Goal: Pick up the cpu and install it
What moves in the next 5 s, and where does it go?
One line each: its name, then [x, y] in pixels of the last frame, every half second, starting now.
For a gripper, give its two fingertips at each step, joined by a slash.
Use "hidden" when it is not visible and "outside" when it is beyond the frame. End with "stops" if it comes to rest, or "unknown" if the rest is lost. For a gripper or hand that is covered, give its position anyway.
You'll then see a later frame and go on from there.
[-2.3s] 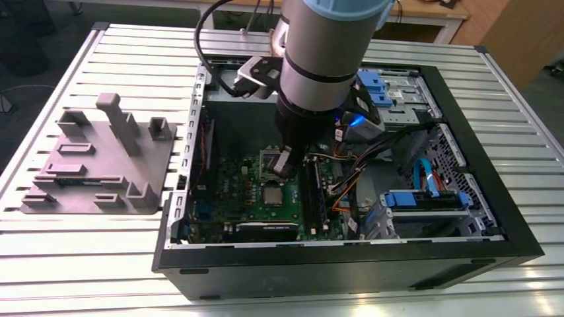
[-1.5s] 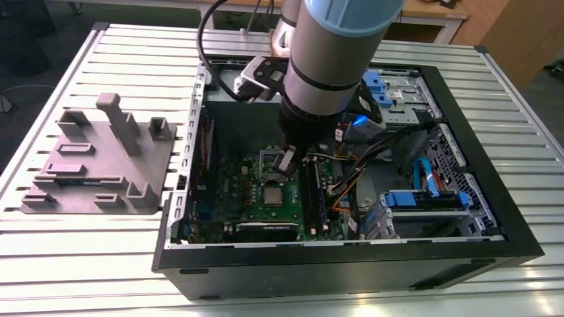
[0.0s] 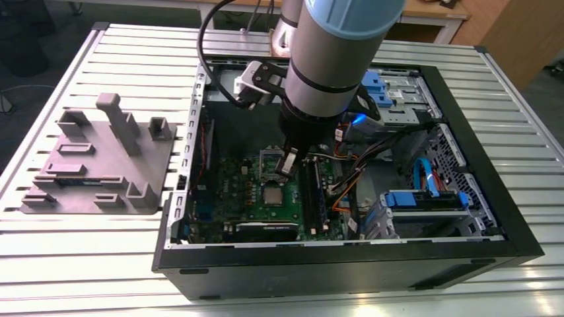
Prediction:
gripper: [292, 169]/[292, 169] [292, 169]/[292, 169] [292, 169]/[292, 169] [292, 170]/[292, 170] [296, 167]/[296, 167] [302, 162]/[302, 162] stops

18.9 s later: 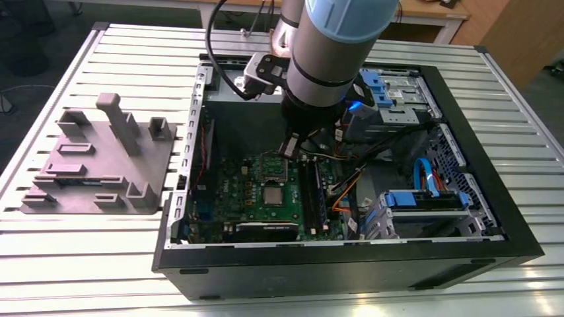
metal CPU socket retention bracket: [273, 168] [273, 170] [273, 171] [273, 173] [273, 176] [273, 181] [273, 192] stops
gripper: [293, 150]/[293, 150] [293, 151]/[293, 151] [293, 153]/[293, 153] [293, 155]/[293, 156] [293, 160]/[293, 160] [293, 164]/[293, 164] [294, 169]/[294, 169] [293, 172]/[293, 172] [287, 174]/[286, 174] [284, 176]/[284, 177] [281, 178]/[281, 178]

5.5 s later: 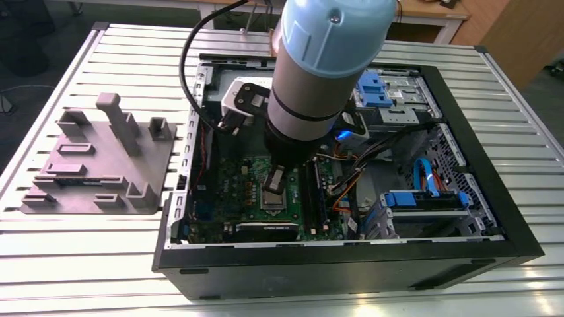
gripper: [281, 178]/[281, 178] [281, 178]/[281, 178] [281, 180]/[281, 180] [287, 180]/[287, 180] [293, 180]/[293, 180] [293, 180]/[293, 180] [293, 179]/[293, 179] [293, 178]/[293, 178] [299, 178]/[299, 178] [304, 177]/[304, 177] [307, 174]/[307, 175]

